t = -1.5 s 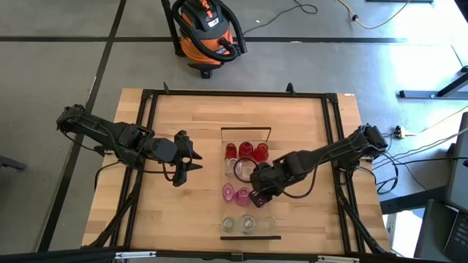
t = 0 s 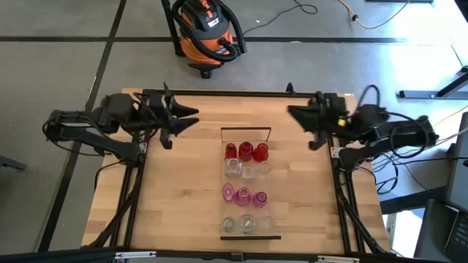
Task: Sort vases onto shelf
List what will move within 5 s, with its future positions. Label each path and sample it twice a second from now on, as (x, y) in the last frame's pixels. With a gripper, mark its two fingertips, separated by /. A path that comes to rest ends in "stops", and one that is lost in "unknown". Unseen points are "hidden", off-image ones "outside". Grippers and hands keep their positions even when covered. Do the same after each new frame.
robot's left gripper: (199, 113)/(199, 120) (185, 109)/(184, 114) (181, 118)/(180, 121) (174, 122)/(173, 124) (190, 145)/(190, 147) (190, 153)/(190, 156) stops
robot's right gripper: (284, 112)/(284, 110) (336, 100)/(336, 99) (336, 106)/(336, 106) (322, 112)/(322, 112) (297, 132)/(297, 132) (291, 147)/(291, 147) (292, 139)/(293, 138) stops

